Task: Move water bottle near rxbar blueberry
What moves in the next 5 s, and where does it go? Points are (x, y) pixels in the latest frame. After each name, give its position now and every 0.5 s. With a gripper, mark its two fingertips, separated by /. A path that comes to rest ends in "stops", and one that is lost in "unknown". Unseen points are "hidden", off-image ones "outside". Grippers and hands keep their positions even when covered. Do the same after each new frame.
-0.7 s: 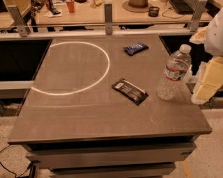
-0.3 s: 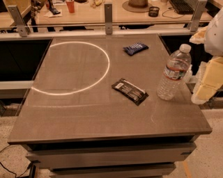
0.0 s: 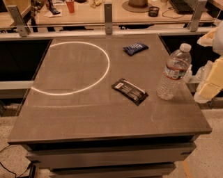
robot gripper: (199, 100)/(198, 42) (211, 100)/(217, 47) (214, 105)/(222, 57) (212, 111)/(222, 67) (210, 112)/(222, 69) (208, 112)/(222, 72) (199, 111)/(216, 73) (188, 109)/(207, 73) (176, 107)/(197, 73) (168, 103)/(187, 71) (161, 95)/(179, 70)

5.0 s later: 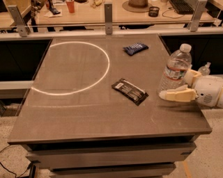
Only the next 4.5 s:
clear plastic water bottle: (174, 73) (173, 69) (172, 63) (170, 55) (168, 48) (169, 41) (169, 36) (165, 34) (159, 34) (156, 32)
robot gripper: (161, 95)/(179, 70) (159, 86)/(174, 71) (158, 78)/(170, 67) (157, 70)/(169, 60) (156, 63)/(167, 53) (157, 55)/(167, 47) (157, 49)/(166, 43) (154, 46)/(162, 40) (149, 46)/(157, 41) (146, 45)/(155, 39)

